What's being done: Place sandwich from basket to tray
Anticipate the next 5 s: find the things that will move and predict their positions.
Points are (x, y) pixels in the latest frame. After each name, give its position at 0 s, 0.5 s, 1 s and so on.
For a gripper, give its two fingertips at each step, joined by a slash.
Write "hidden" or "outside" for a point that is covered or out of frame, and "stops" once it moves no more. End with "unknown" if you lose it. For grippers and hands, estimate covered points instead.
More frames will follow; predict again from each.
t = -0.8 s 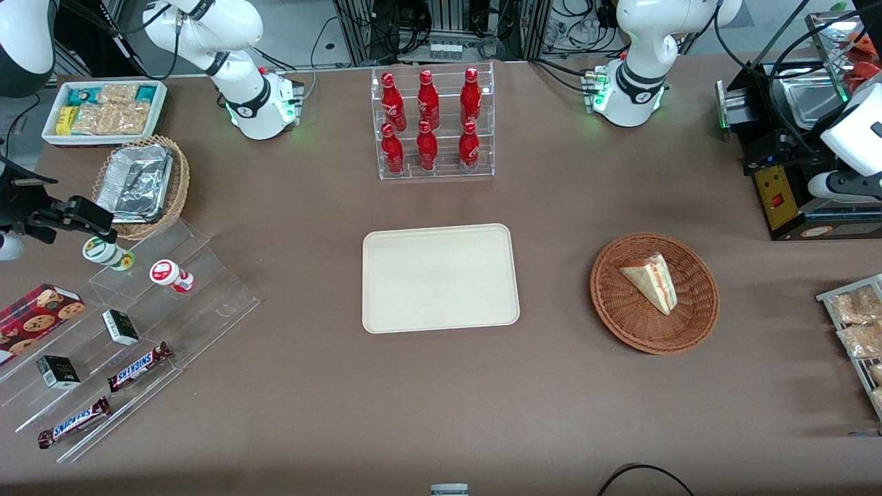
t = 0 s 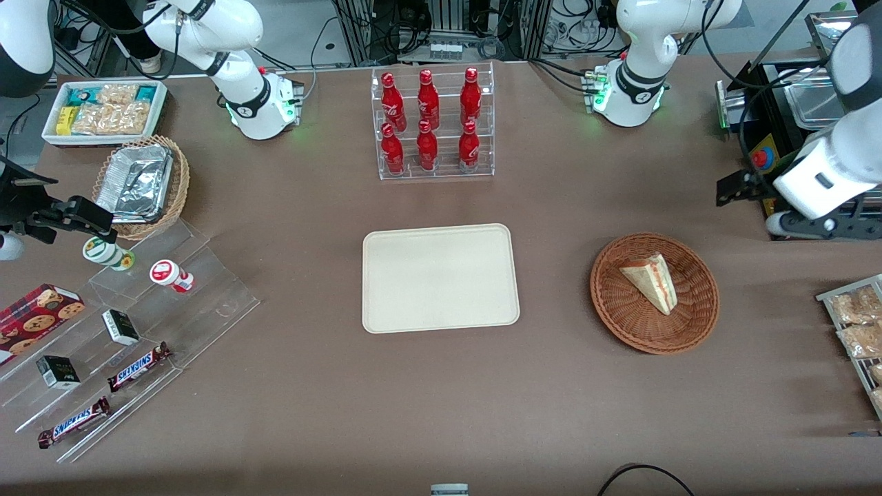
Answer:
wrapped triangular sandwich: (652, 281) (652, 281) (652, 281) (652, 281) (652, 281) (652, 281) (653, 281) (637, 282) (581, 285) (525, 287) (477, 282)
gripper: (719, 203)/(771, 208) (682, 236)/(728, 238) (659, 254)/(699, 244) (653, 271)/(684, 248) (647, 276)/(675, 253) (639, 278)/(666, 256) (638, 277)/(658, 261) (650, 269)/(659, 264) (614, 260)/(620, 259) (530, 258)/(536, 258) (463, 255)/(469, 255)

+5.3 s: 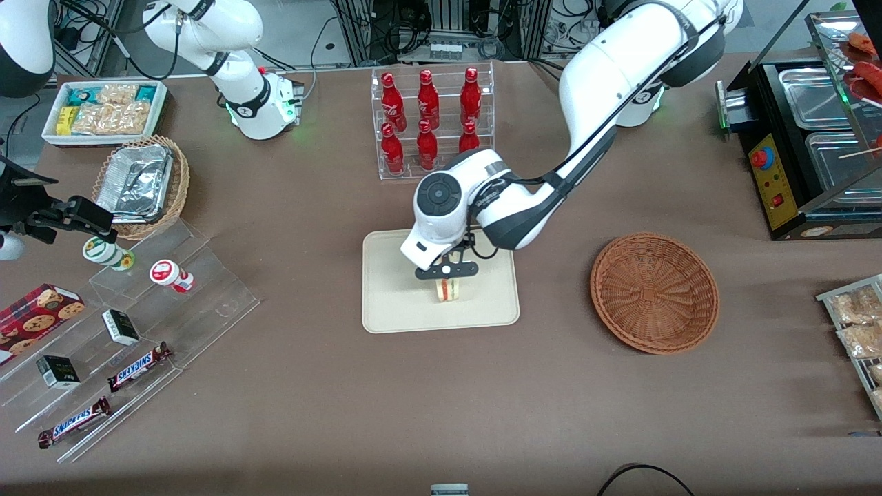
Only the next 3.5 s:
gripper: (443, 253)/(449, 253) (441, 259)/(447, 258) (440, 261)/(449, 259) (426, 268)/(461, 262) (450, 259)/(492, 253) (525, 271)/(571, 264) (580, 271)/(628, 265) (658, 221)/(709, 221)

